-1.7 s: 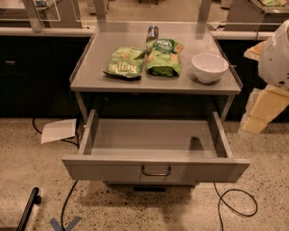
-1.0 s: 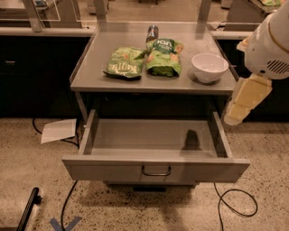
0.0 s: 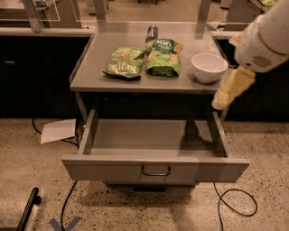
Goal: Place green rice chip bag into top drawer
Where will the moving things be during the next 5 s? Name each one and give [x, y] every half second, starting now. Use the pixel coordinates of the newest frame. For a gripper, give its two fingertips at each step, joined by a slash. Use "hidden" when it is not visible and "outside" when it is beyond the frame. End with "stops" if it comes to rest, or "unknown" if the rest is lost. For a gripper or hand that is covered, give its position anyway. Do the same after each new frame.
robot gripper: [217, 106]/[230, 42] [199, 94]/[209, 40] [182, 81]/[187, 38] [178, 63]/[184, 19] [179, 60]/[186, 14] [177, 60]/[186, 16] [170, 61]/[181, 21] [165, 63]/[177, 25] [161, 65]/[174, 28] [161, 67]/[175, 31] [163, 71]/[177, 36]

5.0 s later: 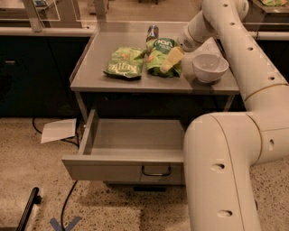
green rice chip bag: [164, 58] [164, 56] [163, 54] [162, 52] [162, 51] [162, 51] [169, 55] [177, 58] [177, 65] [175, 67] [175, 76]
white bowl: [210, 68] [210, 68] [210, 68] [210, 68] [210, 68] [210, 68] [213, 69] [218, 70] stops
robot gripper: [163, 71]/[177, 36] [164, 71]/[176, 42] [165, 69]/[174, 49] [167, 66]/[172, 55] [168, 64]/[171, 58] [169, 65]/[171, 59] [176, 65]/[178, 60] [184, 63]/[186, 58] [183, 69]/[184, 64] [180, 73]/[182, 68] [180, 85]/[181, 80]

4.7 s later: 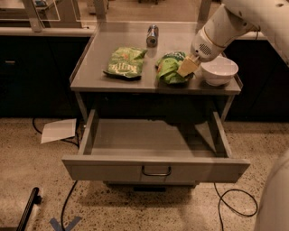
green rice chip bag: [174, 68] [175, 80] [175, 93] [176, 103] [179, 104] [181, 105] [181, 105] [182, 106] [183, 111] [185, 116] [186, 118]
robot gripper: [179, 74]/[181, 69] [180, 90]/[181, 85] [181, 106]/[182, 100] [182, 120]/[182, 114] [185, 125]/[185, 120] [188, 127]/[187, 121] [188, 128]/[188, 122] [188, 128]/[188, 123] [188, 134]/[188, 129] [190, 138]/[189, 133] [191, 140]/[190, 135]

